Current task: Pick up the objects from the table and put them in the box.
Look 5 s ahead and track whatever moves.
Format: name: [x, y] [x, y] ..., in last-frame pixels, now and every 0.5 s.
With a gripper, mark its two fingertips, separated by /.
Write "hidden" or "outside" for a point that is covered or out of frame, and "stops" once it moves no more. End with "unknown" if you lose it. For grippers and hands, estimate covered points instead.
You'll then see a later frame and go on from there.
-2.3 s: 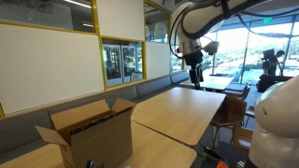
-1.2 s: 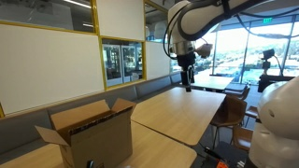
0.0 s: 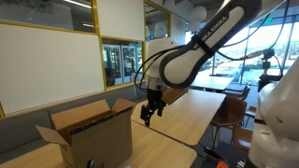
clear plastic air pillow strip: hidden hidden hidden hidden hidden hidden hidden hidden hidden [153, 166] [160, 155]
gripper: [159, 115]/[147, 125] [162, 139]/[149, 150] [172, 149]/[156, 158] [164, 155]/[147, 160] outside outside outside outside outside outside [168, 154]/[166, 155]

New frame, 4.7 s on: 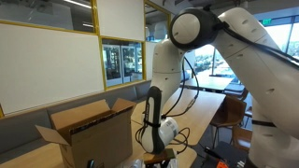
clear plastic air pillow strip: [153, 166] [162, 148] [161, 122] [156, 102] [150, 89] [140, 84] [122, 87] [108, 98] [94, 114] [89, 126] [92, 131]
gripper: outside [168, 144]/[166, 145] [166, 116]/[164, 117] [161, 96]/[159, 98] [154, 84]/[152, 85] [142, 78]/[140, 79] [127, 81]/[125, 82] [115, 94]/[112, 95] [108, 114]/[105, 114] [109, 123]/[106, 124] [113, 129]/[111, 130]

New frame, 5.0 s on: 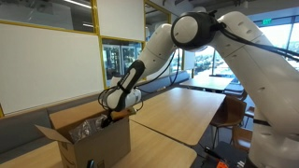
clear plastic air pillow strip: [92, 131] [102, 134] hidden hidden hidden hidden hidden hidden hidden hidden hidden
open cardboard box: [91, 134] [98, 132] [107, 131] [117, 130] [128, 130] [140, 131] [146, 131] stops
gripper: [113, 129]/[111, 130] [125, 129]/[123, 130] [137, 131]/[135, 132] [146, 128]/[145, 130] [156, 128]/[155, 129] [169, 129]/[167, 130] [175, 127]/[173, 129] [175, 115]/[167, 121] [166, 105]/[156, 112] [153, 98]/[143, 104] [138, 91]/[127, 98]

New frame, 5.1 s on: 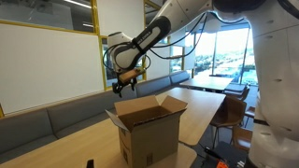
gripper: [133, 90]/[121, 97] [111, 95]/[98, 101] [89, 115]/[74, 124] [77, 137]/[62, 149] [74, 155]/outside [72, 166]/outside outside outside outside outside outside

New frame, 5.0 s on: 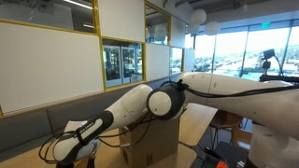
small clear plastic bag: hidden hidden hidden [87, 116] [99, 98] [116, 91] [131, 94] [140, 104] [145, 110] hidden hidden
gripper: outside outside [87, 147]/[86, 147] [95, 118]/[94, 118] [106, 99]/[105, 99] [125, 91]/[124, 91] [139, 93]/[138, 93] [148, 106]/[147, 106] [155, 113]/[154, 113] [161, 112]/[155, 117] [162, 106]/[152, 113]

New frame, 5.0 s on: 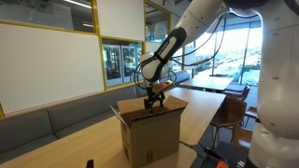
gripper: [162, 106]/[152, 113] [157, 96]/[147, 102] [142, 92]/[131, 98] [128, 96]/[115, 102] [120, 105]/[103, 112] [110, 115]/[90, 125] [101, 123]/[77, 135] [94, 137]/[67, 148] [104, 152]/[78, 165] [106, 157]/outside [108, 164]/outside

